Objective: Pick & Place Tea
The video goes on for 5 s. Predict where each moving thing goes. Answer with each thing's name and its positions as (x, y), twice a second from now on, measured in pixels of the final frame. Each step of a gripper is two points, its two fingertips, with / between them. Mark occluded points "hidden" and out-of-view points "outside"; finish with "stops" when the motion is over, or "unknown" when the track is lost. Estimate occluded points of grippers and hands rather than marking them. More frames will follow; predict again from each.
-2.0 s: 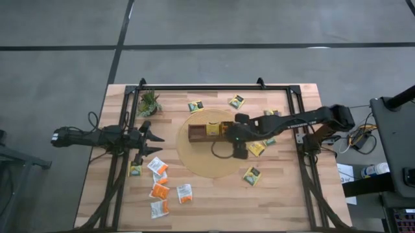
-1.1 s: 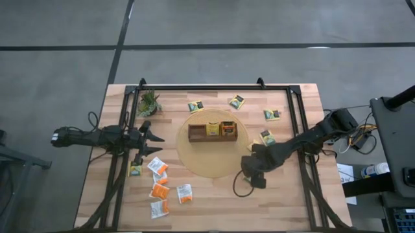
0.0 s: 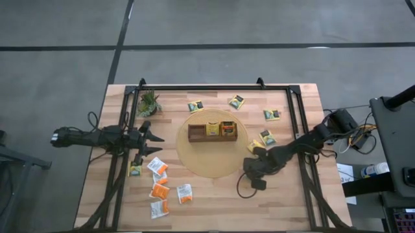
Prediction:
yellow and green tea bag: hidden (232, 162) (219, 140) (214, 131) stops
robot's right gripper: (252, 171)/(252, 170) (232, 157)/(232, 157) (220, 135)/(220, 135) (214, 129)/(214, 128) (214, 126)/(214, 126) (212, 131)/(212, 131) (211, 133)/(211, 133) (212, 133)/(211, 127) (214, 131)/(213, 122) (232, 120)/(235, 111) (254, 129)/(259, 121)

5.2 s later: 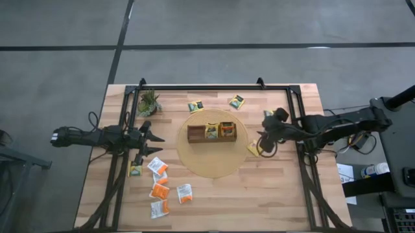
yellow tea bag: (256, 148) (256, 148) (256, 148) hidden hidden hidden hidden hidden (210, 131) stops
robot's right gripper: (258, 132)/(262, 123) (257, 142)/(260, 134) (255, 145)/(260, 137) (252, 148)/(257, 141) (254, 148)/(257, 143) (254, 144)/(254, 144) (240, 140)/(240, 139) (223, 129)/(223, 129) (213, 128)/(213, 128) (209, 126)/(209, 126) (212, 124)/(212, 124)

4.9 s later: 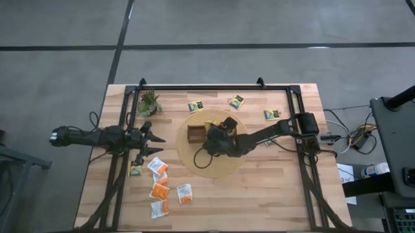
robot's right gripper: (212, 124)/(212, 124) (212, 126)/(212, 126) (213, 127)/(214, 124) (220, 125)/(223, 120) (243, 121)/(246, 117) (261, 118)/(264, 114) (268, 131)/(272, 128) (268, 135)/(273, 131) (268, 140)/(275, 135) (265, 136)/(271, 131) (264, 139)/(270, 134)

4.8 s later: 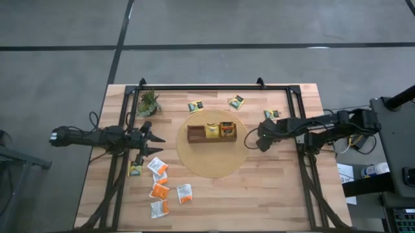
yellow and green tea bag: hidden hidden hidden hidden hidden hidden (220, 143) (216, 133) (214, 131) stops
robot's right gripper: (264, 139)/(270, 134) (263, 138)/(268, 134) (264, 135)/(264, 135) (259, 140)/(260, 140) (244, 146)/(245, 146) (230, 152)/(231, 151) (218, 142)/(219, 142) (214, 132)/(215, 132) (211, 127)/(212, 127) (211, 128)/(212, 128) (208, 129)/(209, 129)

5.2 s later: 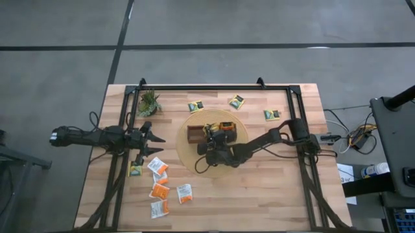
round woven placemat: (213, 143) (213, 143) (213, 143) (213, 143) (213, 143) (215, 145) (217, 146) stops
robot's right gripper: (207, 131)/(208, 130) (204, 131)/(210, 129) (207, 131)/(215, 127) (205, 140)/(208, 136) (208, 135)/(208, 135) (209, 136)/(209, 136) (214, 140)/(214, 140) (213, 140)/(213, 140) (217, 139)/(217, 139) stops

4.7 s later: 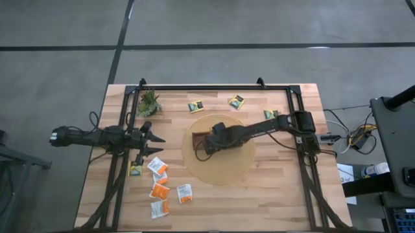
robot's right gripper: (219, 141)/(219, 141) (218, 136)/(218, 136) (217, 137)/(217, 137) (209, 140)/(209, 140) (217, 138)/(217, 138) (236, 127)/(236, 127) (247, 109)/(247, 109) (273, 101)/(273, 101) (287, 97)/(287, 97) (284, 104)/(284, 104) (276, 113)/(276, 113)

